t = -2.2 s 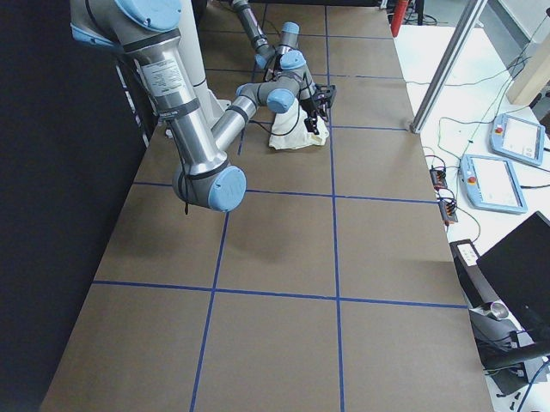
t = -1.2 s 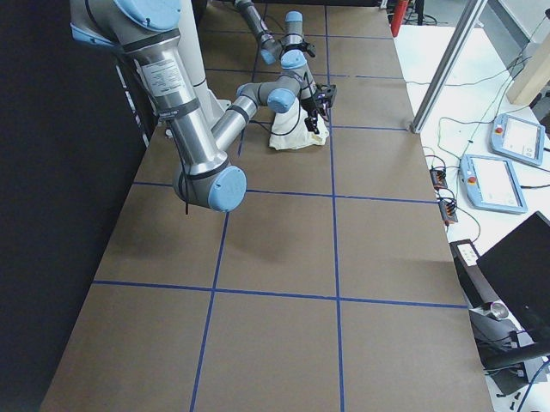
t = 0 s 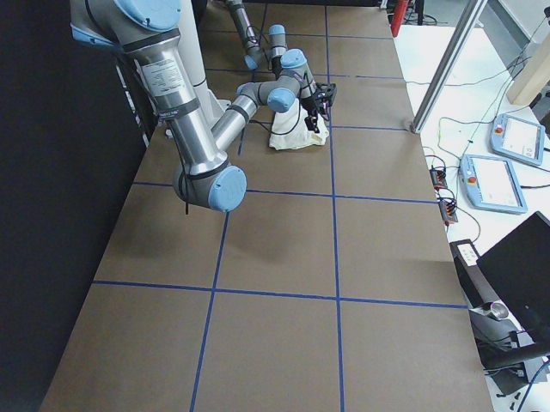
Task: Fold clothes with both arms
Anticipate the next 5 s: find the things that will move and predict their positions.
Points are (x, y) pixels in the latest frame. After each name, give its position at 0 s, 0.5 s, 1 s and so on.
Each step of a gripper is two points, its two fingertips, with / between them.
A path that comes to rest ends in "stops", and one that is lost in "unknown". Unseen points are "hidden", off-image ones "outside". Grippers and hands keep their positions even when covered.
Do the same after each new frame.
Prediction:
robot's left gripper: (284, 99)/(280, 94) (294, 88)/(291, 82) (310, 67)/(308, 60) (312, 65)/(309, 59) (312, 65)/(309, 59) (312, 65)/(309, 59) (312, 65)/(309, 59) (312, 66)/(310, 60) (324, 74)/(323, 70) (327, 90)/(325, 89) (320, 100)/(318, 101)
robot's right gripper: (323, 115)/(318, 132) (317, 113)/(312, 130) (310, 122)/(306, 134) (312, 127)/(308, 137) (309, 130)/(306, 137) (309, 134)/(309, 134) (324, 130)/(323, 130) (329, 128)/(328, 130) (344, 112)/(340, 126) (348, 110)/(345, 127) (347, 111)/(344, 128)

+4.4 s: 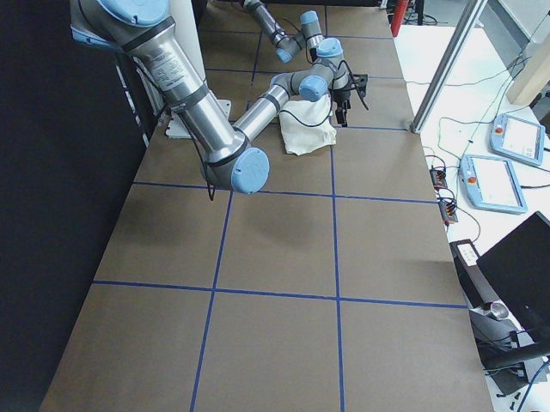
robot's left gripper: (327, 88)/(327, 86) (321, 99)/(318, 99) (321, 102)/(320, 102) (324, 96)/(324, 96) (326, 94)/(326, 94) (337, 77)/(334, 79) (344, 45)/(337, 50) (345, 1)/(335, 11) outside outside outside
robot's right gripper: (348, 110)/(345, 126) (347, 111)/(344, 128) (346, 111)/(344, 128) (345, 113)/(342, 130) (344, 116)/(341, 133) (344, 123)/(342, 139) (351, 141)/(354, 158) (349, 192)/(357, 213) (299, 259)/(300, 290) (274, 285)/(269, 317) (275, 280)/(272, 311)

